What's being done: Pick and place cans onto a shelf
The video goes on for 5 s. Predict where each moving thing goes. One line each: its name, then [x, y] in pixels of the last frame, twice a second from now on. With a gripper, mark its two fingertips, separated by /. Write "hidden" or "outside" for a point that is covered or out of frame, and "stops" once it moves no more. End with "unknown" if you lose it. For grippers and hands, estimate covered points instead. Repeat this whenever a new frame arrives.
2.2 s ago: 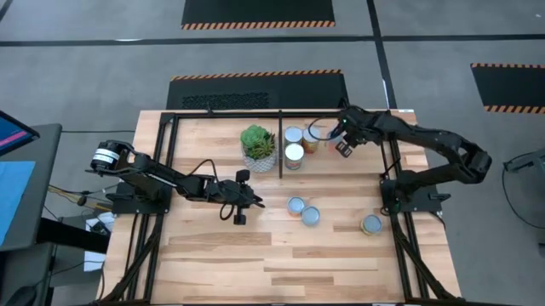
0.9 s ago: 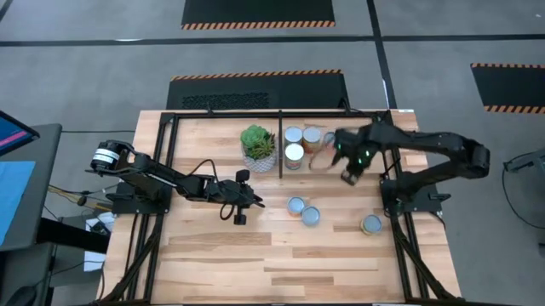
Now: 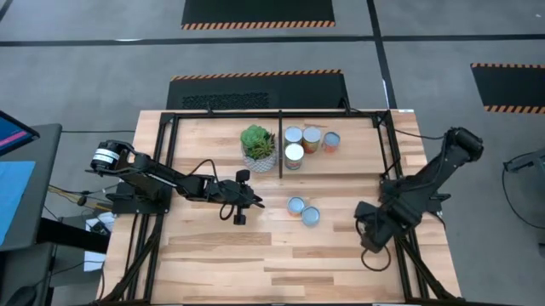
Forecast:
robot's right gripper: [370, 228]/[372, 223] [369, 232]/[371, 228] [368, 232]/[370, 227] [364, 227]/[364, 227] [341, 202]/[341, 202] [332, 173]/[332, 173] [330, 168]/[330, 167] [328, 170]/[328, 169] [324, 169]/[325, 166] [328, 168]/[329, 165] [329, 166]/[330, 162]

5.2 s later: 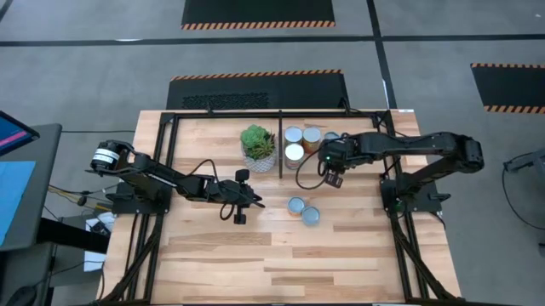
robot's right gripper: [330, 166]/[332, 162] [310, 210]/[310, 206] [296, 213]/[297, 209] [292, 216]/[292, 213] [292, 217]/[292, 213] [291, 219]/[291, 210] [291, 221]/[290, 211] [288, 214]/[288, 214] [326, 209]/[327, 209] [360, 187]/[360, 187] [353, 159]/[353, 159]

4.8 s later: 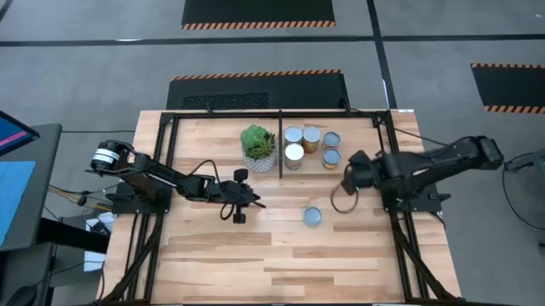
robot's right gripper: [355, 170]/[355, 170] [349, 149]/[349, 149] [344, 146]/[346, 145] [348, 144]/[352, 142] [333, 194]/[335, 191] [311, 228]/[311, 223] [311, 224]/[312, 216] [314, 230]/[314, 221] [311, 224]/[311, 224] [321, 205]/[321, 205] [353, 192]/[353, 192]

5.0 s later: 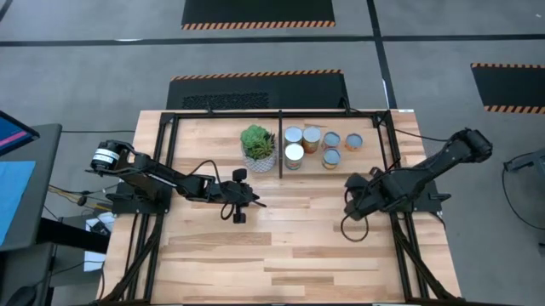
robot's right gripper: [353, 192]/[353, 192] [352, 173]/[352, 173] [348, 165]/[349, 165] [347, 167]/[348, 165] [347, 166]/[349, 164] [346, 166]/[348, 164] [347, 163]/[350, 160] [348, 164]/[350, 162] [346, 166]/[350, 162] [346, 166]/[353, 160] [353, 205]/[357, 199]

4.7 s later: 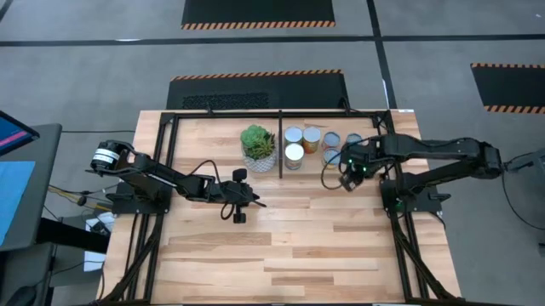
robot's left gripper: [259, 198]/[259, 198] [259, 198]/[259, 198] [256, 205]/[256, 205] [245, 206]/[245, 206] [245, 204]/[245, 204] [240, 208]/[240, 208] [229, 196]/[229, 196] [224, 187]/[224, 187] [216, 183]/[216, 183] stops
robot's right gripper: [349, 180]/[355, 175] [359, 217]/[363, 210] [343, 239]/[341, 230] [349, 243]/[344, 233] [350, 242]/[344, 232] [350, 242]/[344, 232] [346, 237]/[341, 228] [340, 217]/[336, 208] [349, 212]/[345, 203] [351, 212]/[346, 202] [346, 204]/[343, 195]

